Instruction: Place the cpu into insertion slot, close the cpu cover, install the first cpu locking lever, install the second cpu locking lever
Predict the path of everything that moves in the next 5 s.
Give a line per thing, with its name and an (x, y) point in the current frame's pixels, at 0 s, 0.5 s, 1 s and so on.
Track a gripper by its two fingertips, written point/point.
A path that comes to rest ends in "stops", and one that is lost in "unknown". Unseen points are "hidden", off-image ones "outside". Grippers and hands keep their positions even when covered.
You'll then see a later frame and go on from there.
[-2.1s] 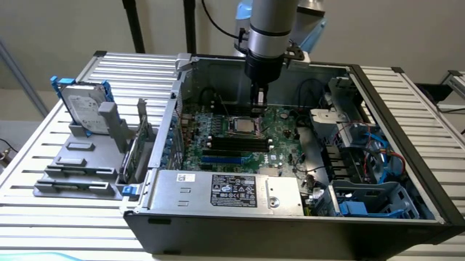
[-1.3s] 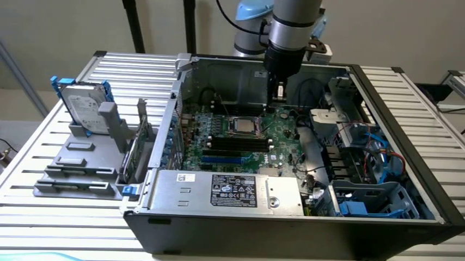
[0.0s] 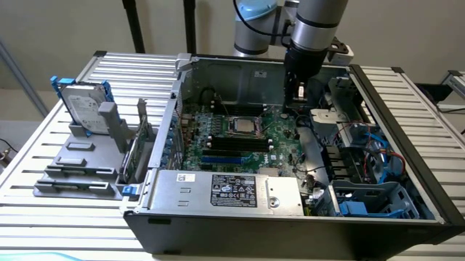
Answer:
metal cpu cover: (267, 123) (267, 123) (267, 123) (265, 122) (263, 121) (259, 120) (254, 121) (248, 123) stops
gripper: (286, 114)/(286, 114) (285, 117)/(285, 116) (282, 118)/(282, 118) (279, 119)/(279, 118) (275, 117)/(275, 117) (269, 116)/(269, 116) (261, 115)/(261, 115) (254, 115)/(254, 115) (245, 115)/(245, 114) (236, 115)/(236, 115) (232, 115)/(232, 115)

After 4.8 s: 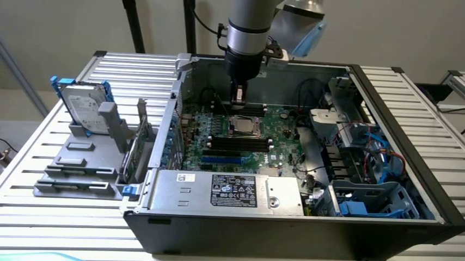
gripper: (233, 115)/(233, 115) (230, 115)/(230, 115) (233, 117)/(233, 117) (233, 122)/(233, 122) (233, 125)/(233, 125) (232, 127)/(232, 126) (231, 128)/(231, 128) (231, 130)/(231, 130) (231, 130)/(231, 130) (231, 127)/(231, 127) (226, 125)/(226, 125)

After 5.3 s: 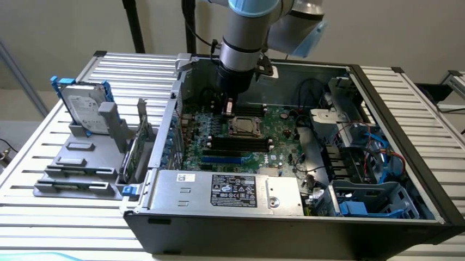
gripper: (221, 124)/(221, 124) (217, 124)/(217, 123) (217, 124)/(217, 123) (217, 124)/(217, 123) (217, 124)/(217, 123) (217, 124)/(217, 123) (212, 123)/(212, 122) (210, 120)/(211, 120) stops

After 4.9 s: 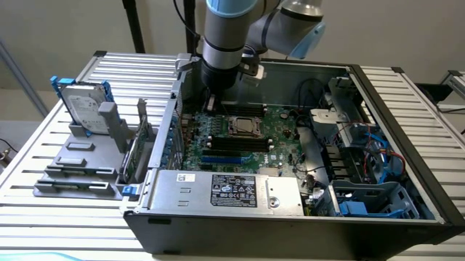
gripper: (212, 117)/(212, 116) (212, 116)/(212, 116) (213, 114)/(213, 114) (213, 112)/(213, 112) (213, 109)/(213, 109) (212, 106)/(212, 106) (212, 102)/(212, 102) (213, 101)/(213, 101) (217, 102)/(217, 102) (223, 102)/(223, 102) (228, 103)/(228, 102)

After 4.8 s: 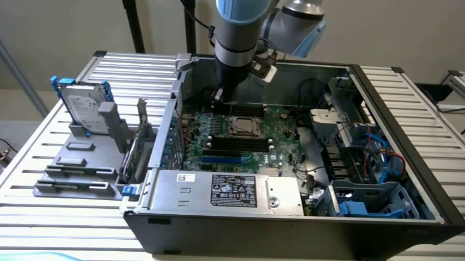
cpu locking lever: (232, 106) (235, 108) (238, 109) (239, 109) (239, 110) (240, 110) (241, 111) (242, 111) stops
gripper: (227, 102)/(227, 102) (229, 103)/(229, 103) (229, 105)/(229, 105) (230, 108)/(230, 108) (231, 111)/(231, 110) (231, 113)/(231, 112) (231, 114)/(232, 113) (233, 114)/(233, 114) stops

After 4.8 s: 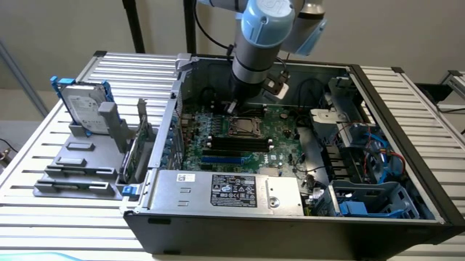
gripper: (235, 115)/(235, 114) (236, 115)/(236, 115) (238, 115)/(238, 115) (239, 116)/(239, 116) (240, 116)/(241, 116) (242, 117)/(242, 117) (245, 117)/(245, 117) (247, 117)/(247, 117) stops

